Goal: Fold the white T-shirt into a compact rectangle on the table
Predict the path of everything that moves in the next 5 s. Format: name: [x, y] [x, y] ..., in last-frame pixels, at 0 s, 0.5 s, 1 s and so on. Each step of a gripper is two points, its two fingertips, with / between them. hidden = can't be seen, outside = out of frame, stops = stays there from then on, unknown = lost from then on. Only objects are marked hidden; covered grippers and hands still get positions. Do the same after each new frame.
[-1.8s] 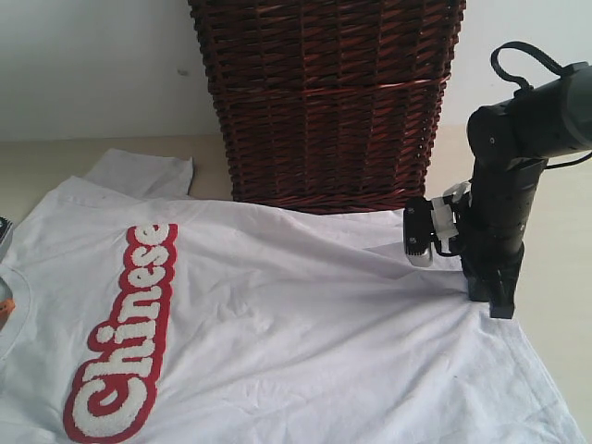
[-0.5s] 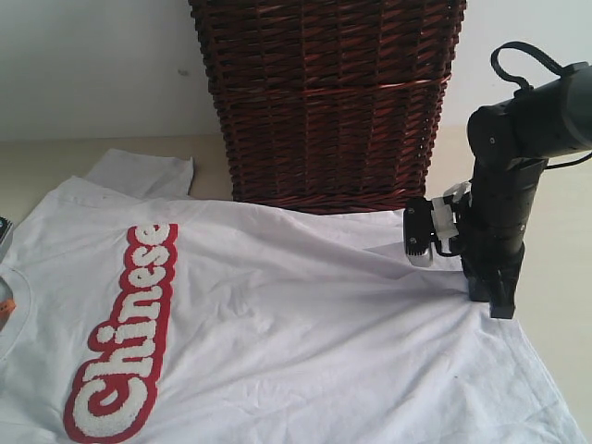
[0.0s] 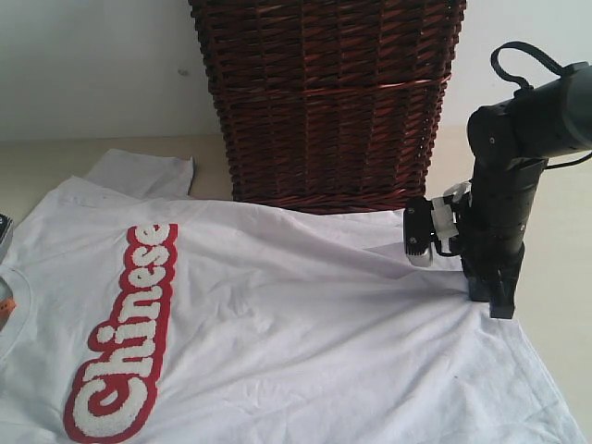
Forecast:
white T-shirt with red lettering: [261, 324] [260, 323] [260, 323] [262, 295] [252, 179] [238, 214] [242, 293] [243, 337] [223, 310] [220, 297] [220, 297]
robot's left gripper: outside outside outside outside outside outside outside outside outside outside [45, 354]/[71, 385]
robot's right gripper: [475, 310]/[474, 308] [475, 310]/[474, 308] [477, 310]/[477, 307] [506, 256]/[506, 253] outside outside outside outside [478, 207]/[490, 187] [492, 170]/[524, 150] [485, 165]/[510, 156]

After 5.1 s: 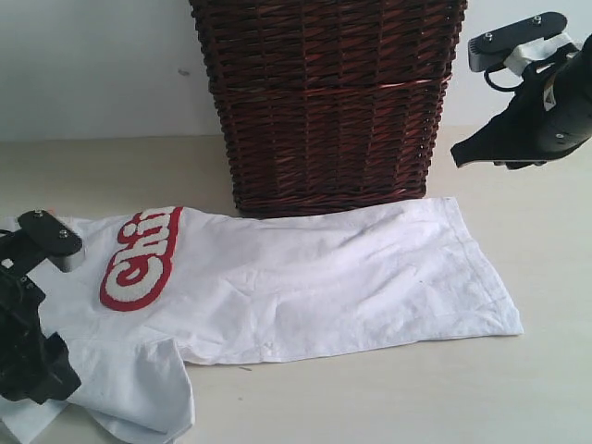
white T-shirt with red lettering: [220, 297] [220, 296] [219, 296] [217, 288] stops
robot's left gripper: [44, 356]/[75, 394] [61, 332]/[95, 367] [74, 352]/[76, 355] [55, 272]/[57, 275] outside outside outside outside/[21, 378] [33, 307]/[72, 325] [34, 318]/[35, 318] outside/[22, 370]
robot's right gripper: [491, 158]/[518, 148] [493, 157]/[520, 148] [493, 157]/[520, 148] [490, 153]/[517, 144] [487, 149]/[513, 139] [486, 147]/[512, 137] [484, 155]/[511, 147] [483, 155]/[509, 146] [480, 150]/[506, 142] stops

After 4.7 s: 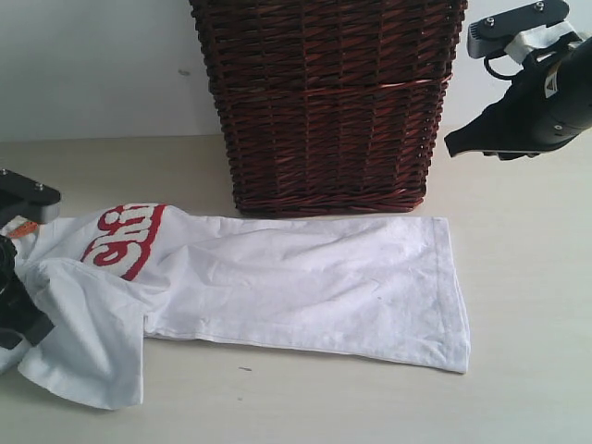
white T-shirt with red lettering: [214, 287] [213, 292] [211, 298] [210, 302] [210, 306] [210, 307] [211, 305] [209, 315] stops
robot's left gripper: [16, 340]/[20, 343] [10, 339]/[36, 361] [28, 390]/[30, 391] [62, 422]/[66, 427] [78, 368]/[113, 394] [115, 377]/[116, 378] [65, 333]/[67, 333] outside/[53, 384] outside/[11, 330] outside/[34, 314] outside/[37, 303]

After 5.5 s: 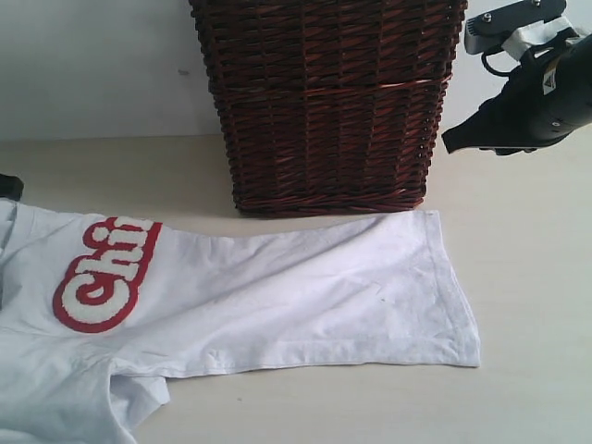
white T-shirt with red lettering: [199, 308] [192, 307] [185, 305] [178, 304] [173, 301] [168, 299] [168, 299] [171, 300] [189, 298] [197, 305] [202, 302]
robot's left gripper: outside outside outside outside outside outside outside [45, 265]/[46, 265] [94, 387]/[115, 420] [104, 436]/outside [105, 378]/[103, 389]
robot's right gripper: [475, 143]/[501, 134] [475, 142]/[501, 133] [476, 144]/[502, 135] [473, 139]/[499, 130] [473, 139]/[499, 130] [474, 142]/[497, 135] [388, 251]/[388, 251] [375, 299]/[375, 299] [412, 289]/[412, 289] stops

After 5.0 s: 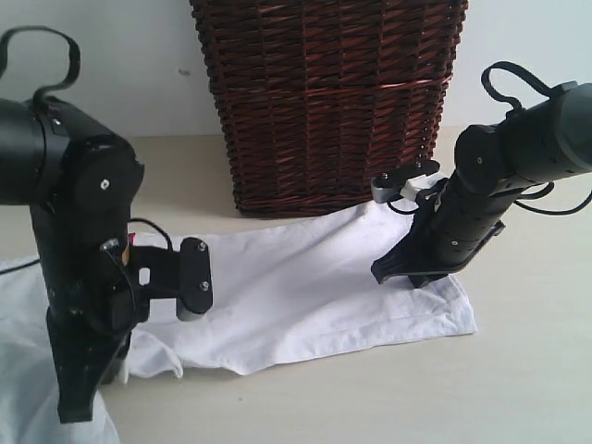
white T-shirt with red lettering: [202, 302] [218, 300] [225, 292] [224, 293] [225, 293] [229, 290] [228, 285] [225, 282] stops
robot's left gripper: [105, 378]/[103, 389] [156, 266]/[143, 304] [155, 205]/[164, 240] [110, 254]/[123, 280] [95, 328]/[79, 389] [72, 268]/[72, 273] [32, 221]/[35, 225] [81, 209]/[110, 239] [29, 191]/[57, 206] [50, 169]/[58, 170] [97, 254]/[97, 254]

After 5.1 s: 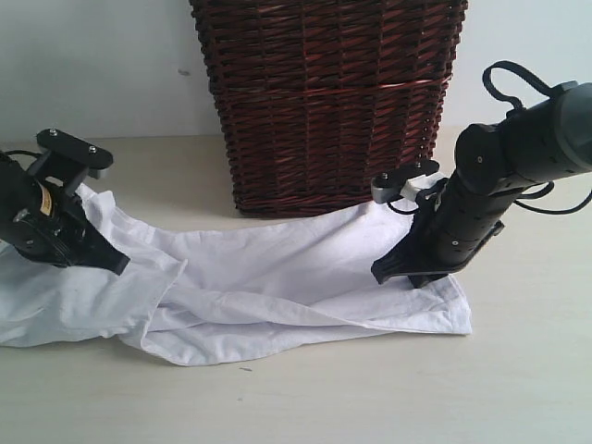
white T-shirt with red lettering: [224, 280] [224, 280] [225, 283] [225, 284] [225, 284] [225, 284] [231, 286] [252, 304] [265, 317] stops
robot's left gripper: [84, 257]/[85, 257] [34, 230]/[34, 230] outside outside outside outside outside outside outside [8, 321]/[38, 327] [15, 340]/[42, 347]
robot's right gripper: [413, 292]/[414, 292] [413, 292]/[413, 292] [322, 271]/[338, 260] [199, 296]/[215, 281] [226, 359]/[226, 359] [199, 302]/[226, 273] [228, 335]/[229, 334] [235, 356]/[236, 354] [233, 376]/[247, 336] [215, 322]/[233, 281] [215, 322]/[233, 281]

